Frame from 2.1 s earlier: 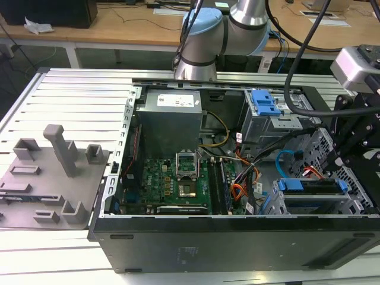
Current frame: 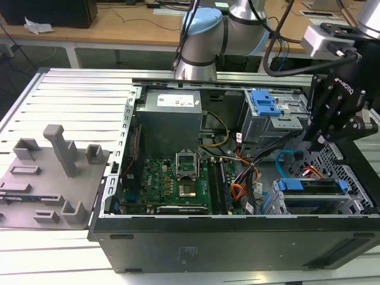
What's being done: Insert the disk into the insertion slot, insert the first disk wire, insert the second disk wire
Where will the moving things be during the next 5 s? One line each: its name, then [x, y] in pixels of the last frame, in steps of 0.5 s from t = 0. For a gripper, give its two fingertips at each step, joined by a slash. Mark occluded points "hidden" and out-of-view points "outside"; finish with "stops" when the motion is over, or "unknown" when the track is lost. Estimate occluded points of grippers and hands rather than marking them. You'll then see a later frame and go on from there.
blue SATA cable: [284, 161] [284, 161] [284, 161] [284, 161] [284, 161] [284, 161] [284, 162] [285, 162] [285, 163] [288, 164] [290, 166]
gripper: [308, 135]/[313, 143] [307, 142]/[313, 151] [303, 144]/[309, 153] [297, 148]/[304, 156] [294, 150]/[300, 159] [295, 152]/[299, 157] [296, 153]/[298, 156] [301, 162]/[303, 165] [297, 157]/[299, 159] [298, 158]/[299, 160] [303, 163]/[305, 166]

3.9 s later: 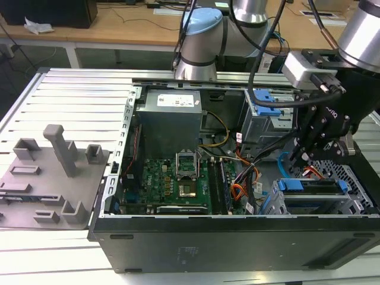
blue SATA cable: [285, 163] [287, 164] [289, 165] [292, 167] [294, 168] stops
gripper: [298, 159]/[300, 162] [297, 156]/[298, 158] [302, 162]/[303, 165] [306, 166]/[308, 169] [311, 171]/[313, 175] [314, 172]/[316, 175] [315, 172]/[317, 175] [315, 173]/[317, 176] [314, 174]/[316, 177] [314, 176]/[315, 179] [313, 174]/[316, 181]

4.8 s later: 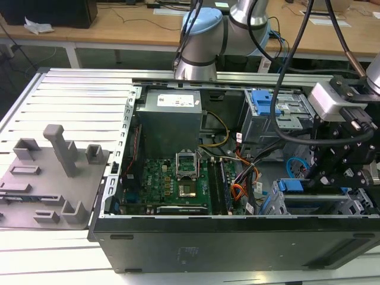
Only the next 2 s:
gripper: [313, 176]/[315, 179] [314, 172]/[318, 179] [324, 165]/[324, 165] stops

